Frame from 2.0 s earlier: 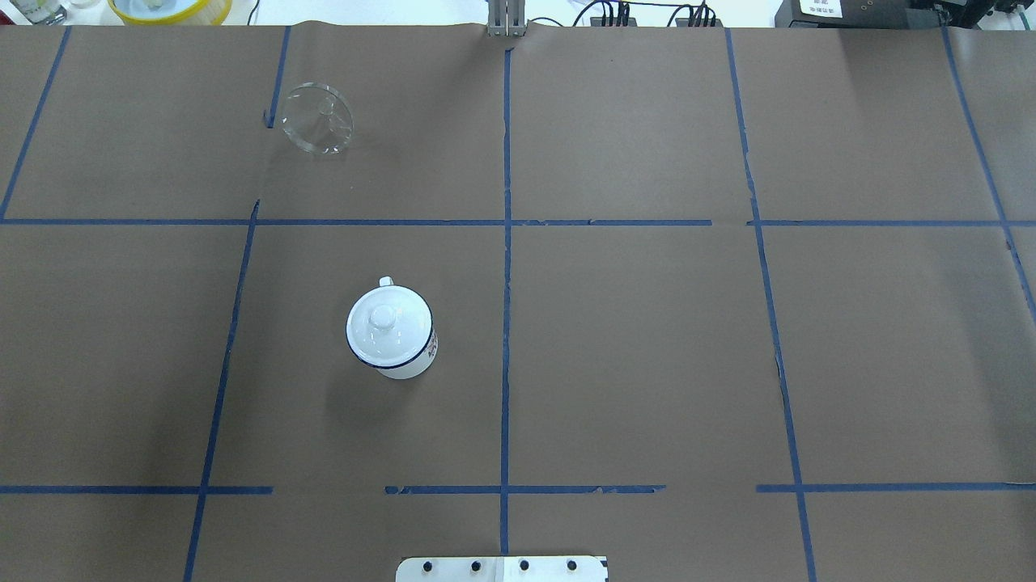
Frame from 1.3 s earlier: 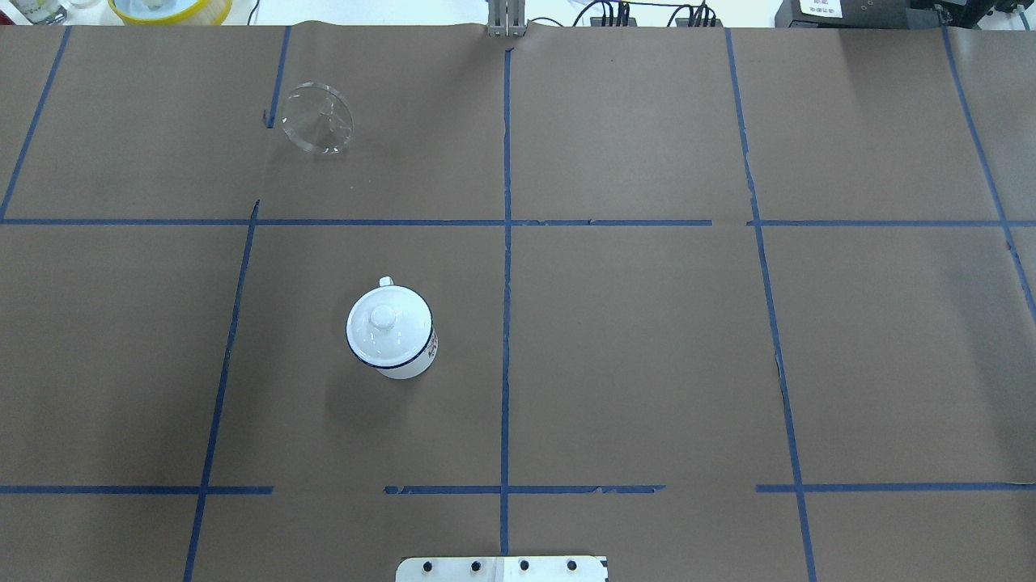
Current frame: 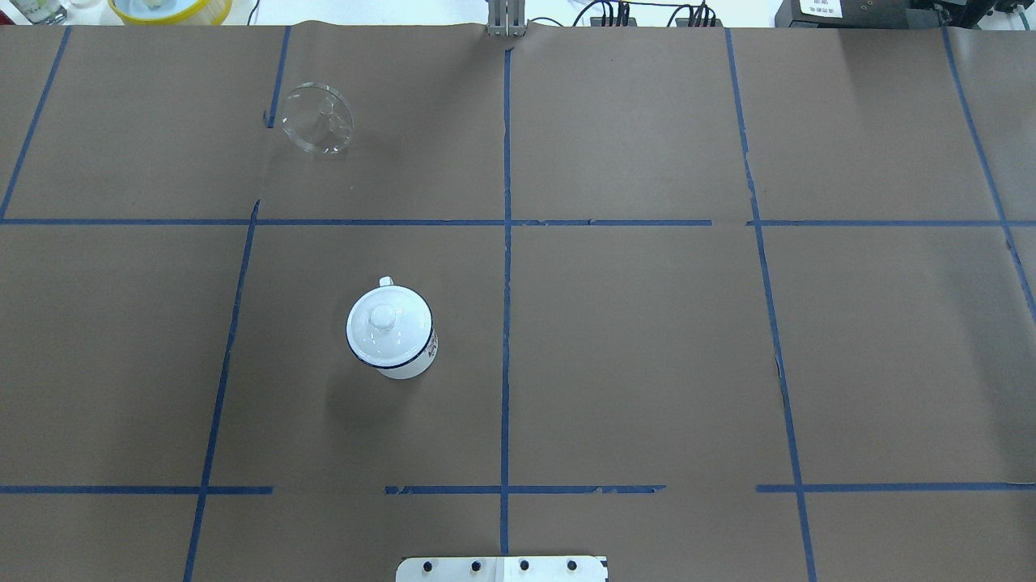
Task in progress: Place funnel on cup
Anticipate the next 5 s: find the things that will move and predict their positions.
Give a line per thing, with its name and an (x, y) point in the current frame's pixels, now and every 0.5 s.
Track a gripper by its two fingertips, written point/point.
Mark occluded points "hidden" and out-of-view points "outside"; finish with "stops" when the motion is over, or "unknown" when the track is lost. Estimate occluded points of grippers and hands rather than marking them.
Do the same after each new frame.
white round lid: (388, 325) (388, 325) (388, 325) (388, 325) (388, 325) (388, 325) (388, 325) (388, 327) (377, 325) (322, 306) (241, 311)
robot's left gripper: outside outside/(63, 136) (218, 212)/(287, 191) (314, 268)/(382, 247) (338, 306)/(405, 287) (348, 319)/(415, 302) (355, 322)/(416, 308) (368, 322)/(399, 314) (370, 321)/(396, 315) (324, 294)/(353, 288) (220, 302)/(250, 299)

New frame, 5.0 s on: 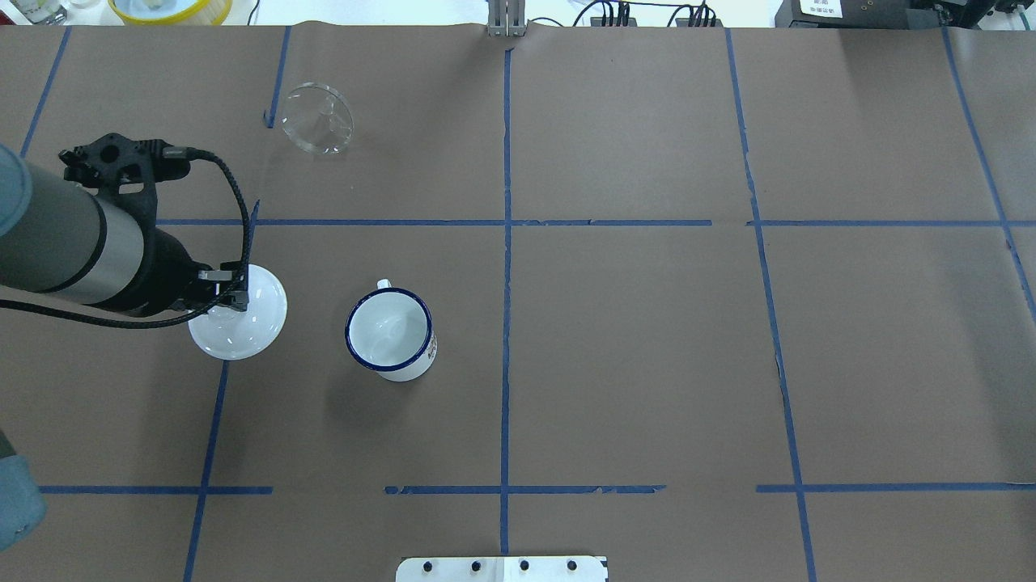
white round lid: (236, 312) (229, 325) (255, 335) (263, 341) stops
robot's left gripper: (217, 303)/(247, 300) (207, 317)/(233, 316) (237, 329)/(261, 328) (248, 335)/(271, 335) (241, 335)/(278, 334) (234, 290)/(296, 279) (240, 182)/(283, 133) (274, 126)/(291, 63) (298, 109)/(308, 49) (311, 116)/(323, 61) (318, 112)/(329, 65)

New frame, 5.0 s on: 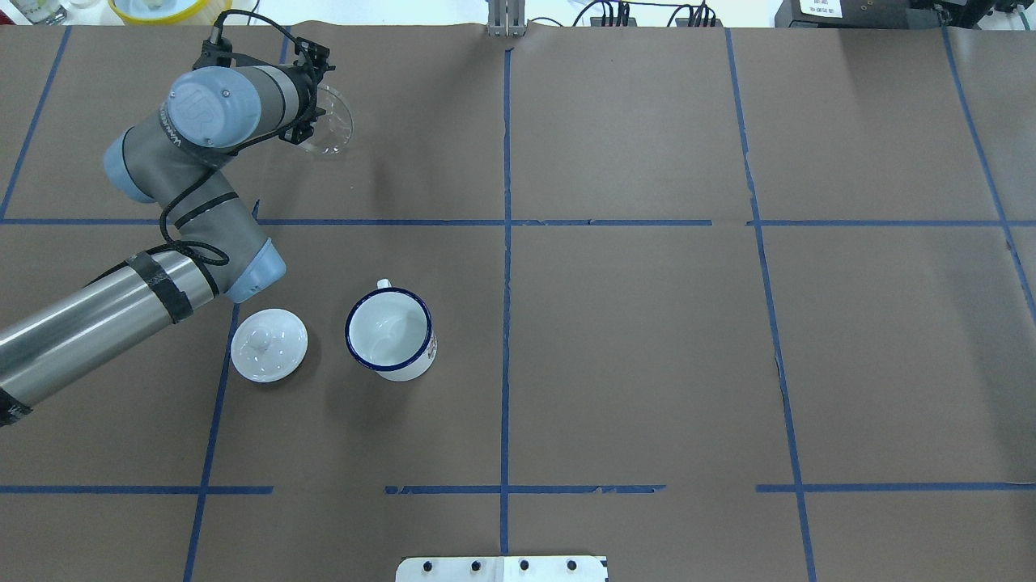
clear glass funnel: (319, 120) (320, 121) (320, 122) (319, 123) (330, 104) (329, 89) (344, 180) (360, 258) (377, 300) (385, 320) (385, 323)
robot's left gripper: (319, 111)/(329, 66) (324, 97)/(327, 83) (324, 100)/(327, 86) (324, 95)/(326, 92) (344, 67)/(345, 64) (348, 47)/(349, 44) (375, 138)/(377, 135) (401, 226)/(403, 224) (419, 269)/(422, 268) (422, 303)/(425, 301) (426, 313)/(429, 311)

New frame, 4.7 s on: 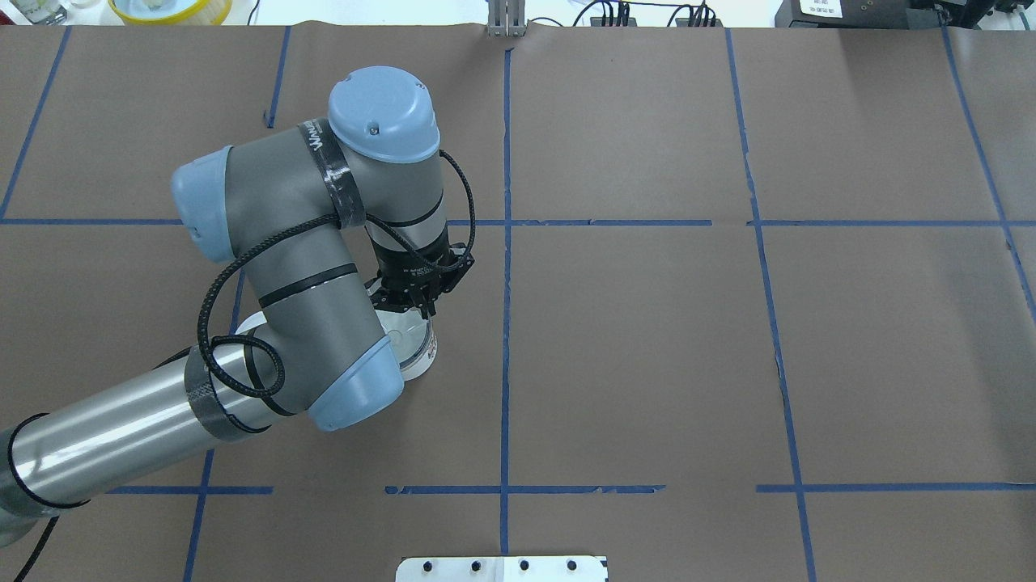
robot's left gripper: (425, 311)/(428, 310) (425, 312)/(428, 310) (422, 310)/(425, 309) (421, 310)/(424, 309) (406, 314)/(440, 300) (337, 290)/(406, 266) (174, 217)/(244, 204) outside/(20, 195) outside outside outside

